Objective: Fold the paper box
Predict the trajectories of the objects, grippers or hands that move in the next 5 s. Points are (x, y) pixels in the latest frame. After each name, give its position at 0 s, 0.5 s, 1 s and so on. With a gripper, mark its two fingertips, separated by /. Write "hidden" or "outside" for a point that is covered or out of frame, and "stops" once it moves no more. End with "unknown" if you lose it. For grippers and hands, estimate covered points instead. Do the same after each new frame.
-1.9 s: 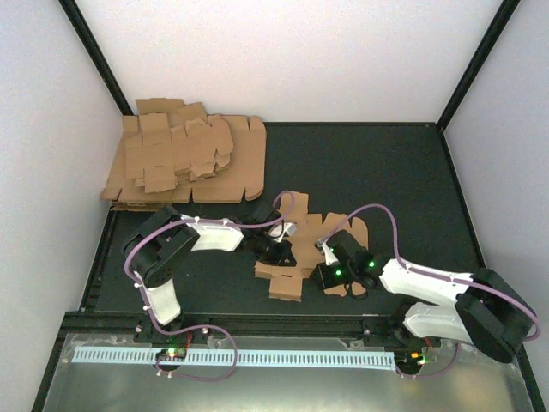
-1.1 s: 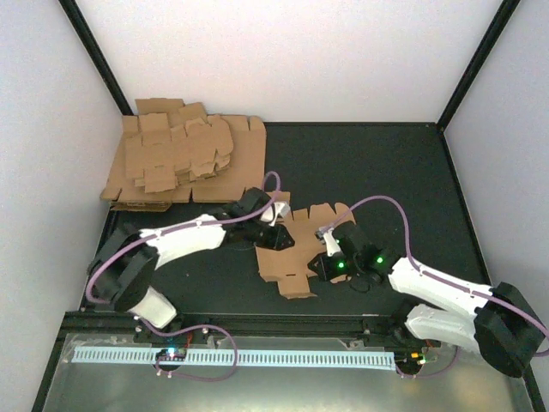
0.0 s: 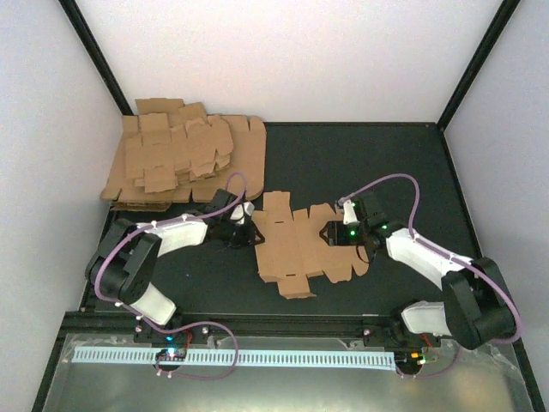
brown cardboard box blank: (304, 244) (304, 234) (300, 228) (299, 233) (298, 234) (299, 233) (298, 230) (299, 225) stops
robot's left gripper: (257, 242)/(263, 240) (262, 224)/(263, 224) (257, 220)/(258, 221) (255, 225)/(256, 225) (255, 229)/(256, 229) (256, 228)/(257, 228) (259, 223)/(260, 223) (259, 221)/(260, 222) (261, 219)/(262, 220) stops
robot's right gripper: (320, 233)/(335, 233) (322, 223)/(341, 222) (335, 209)/(364, 208) (336, 217)/(364, 218) (331, 233)/(346, 231) (327, 239)/(336, 236) (325, 240)/(331, 236) (331, 242)/(337, 241) (335, 250)/(337, 249) (330, 251)/(331, 251) (325, 254)/(325, 254)

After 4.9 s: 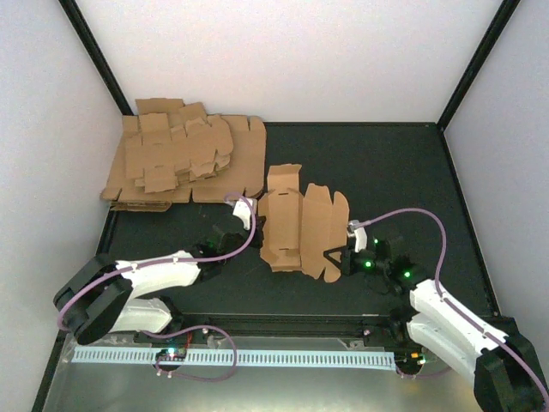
brown cardboard box blank: (302, 226) (300, 224) (304, 218) (308, 212) (314, 213) (318, 216) (316, 219) (313, 222) (312, 222) (315, 222) (318, 221)
robot's left gripper: (264, 218)/(265, 218) (263, 217)/(264, 217) (268, 211)/(269, 211) (275, 211)/(276, 211) (279, 209)/(280, 210) (281, 209)/(282, 209) (283, 207)/(284, 208) stops
robot's right gripper: (324, 254)/(325, 254) (324, 253)/(324, 253) (328, 250)/(331, 249) (330, 253)/(335, 252) (330, 248)/(351, 246) (336, 237)/(354, 235) (338, 225)/(355, 219) (326, 228)/(345, 217) (310, 224)/(324, 209) (292, 258)/(303, 242) (296, 263)/(308, 249)

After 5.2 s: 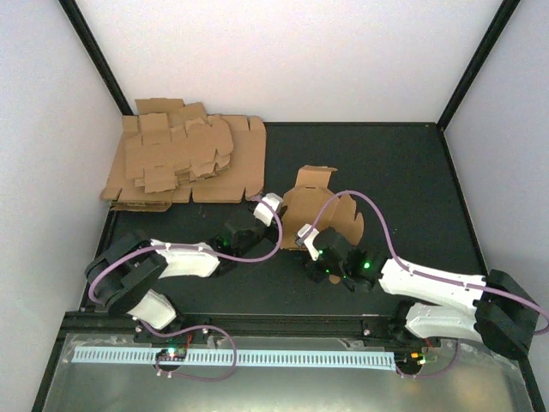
brown cardboard box blank: (320, 221) (321, 220) (325, 220) (325, 221) (321, 222) (318, 223) (314, 225) (311, 228) (310, 230) (309, 228) (307, 225)
robot's right gripper: (296, 261)/(308, 248) (312, 227)/(338, 212) (333, 232)/(367, 229) (350, 227)/(385, 229) (340, 232)/(365, 234) (331, 237)/(339, 235) (330, 241)/(336, 239) (326, 245)/(328, 243) (322, 245)/(323, 242) (326, 243)/(329, 242) (333, 240)/(335, 239)

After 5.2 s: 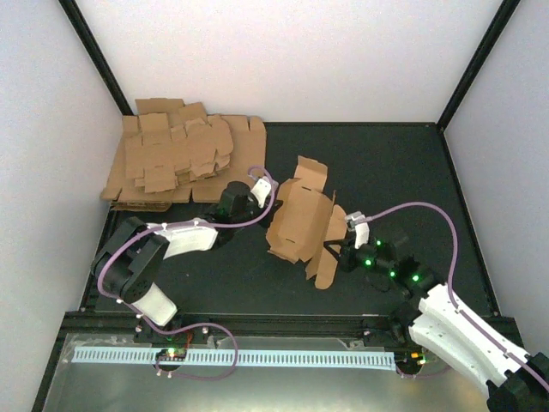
brown cardboard box blank: (306, 223) (307, 227) (305, 231) (305, 233) (306, 237) (308, 241) (308, 237) (310, 227) (316, 223) (309, 220) (303, 219)
robot's left gripper: (281, 203)/(282, 203) (285, 204)/(285, 205) (287, 210)/(287, 211) (285, 216)/(285, 216) (284, 220)/(285, 221) (286, 223)/(287, 223) (287, 222)/(288, 223) (288, 214)/(290, 215) (291, 211)/(300, 216) (280, 204)/(300, 214) (266, 201)/(286, 213)
robot's right gripper: (325, 244)/(325, 243) (317, 253)/(317, 252) (312, 253)/(312, 252) (310, 258)/(310, 258) (313, 263)/(313, 262) (313, 266)/(313, 265) (309, 267)/(310, 265) (315, 256)/(322, 250) (317, 255)/(323, 251) stops

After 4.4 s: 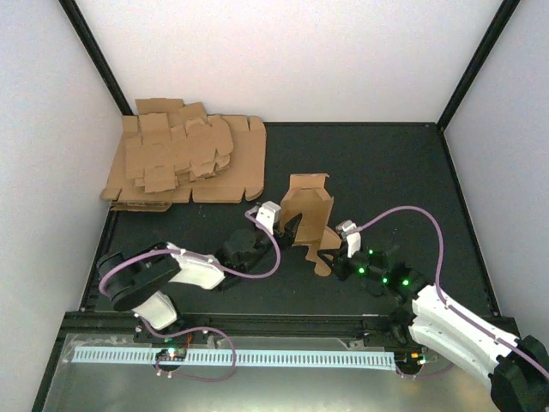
brown cardboard box blank: (310, 221) (304, 219) (301, 217) (301, 217) (302, 217) (304, 221) (308, 218) (317, 220) (323, 222) stops
robot's left gripper: (282, 204)/(301, 214) (267, 202)/(286, 212) (258, 193)/(279, 208) (265, 188)/(277, 204) (276, 187)/(280, 193) (281, 199)/(282, 200) (286, 198)/(287, 199) (290, 199)/(291, 200) (293, 202)/(294, 203) stops
robot's right gripper: (318, 253)/(321, 250) (317, 252)/(321, 249) (317, 252)/(320, 249) (317, 252)/(320, 250) (317, 252)/(320, 250) (316, 253)/(319, 251) (314, 252)/(320, 248) (325, 245)/(347, 236) (337, 216)/(367, 207) (348, 173)/(378, 176) (345, 191)/(362, 199)

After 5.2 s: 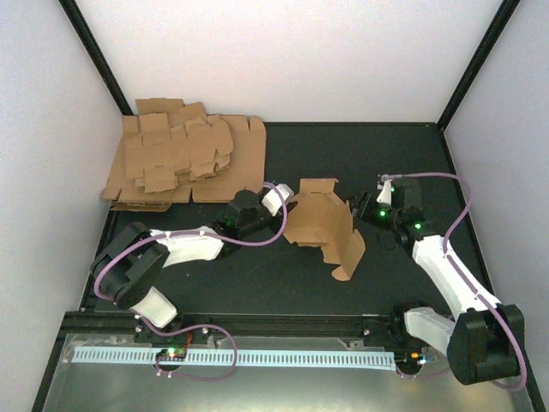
brown cardboard box blank: (323, 224) (321, 222) (322, 222) (326, 227) (330, 229) (327, 225) (326, 219) (308, 226) (279, 243) (280, 238) (280, 236)
robot's left gripper: (295, 202)/(296, 203) (302, 197)/(303, 198) (305, 197)/(305, 198) (304, 202)/(305, 203) (302, 201)/(302, 202) (301, 199)/(302, 200) (300, 193)/(301, 194) (290, 195)/(290, 196) (280, 201)/(281, 203) (283, 208)/(284, 211) (267, 181)/(276, 198)
robot's right gripper: (345, 199)/(361, 207) (340, 209)/(354, 215) (338, 213)/(351, 219) (347, 215)/(367, 221) (347, 233)/(363, 238) (343, 238)/(352, 241) (344, 233)/(355, 236) (348, 225)/(364, 229) (347, 222)/(363, 225) (338, 223)/(355, 225) (333, 207)/(350, 209)

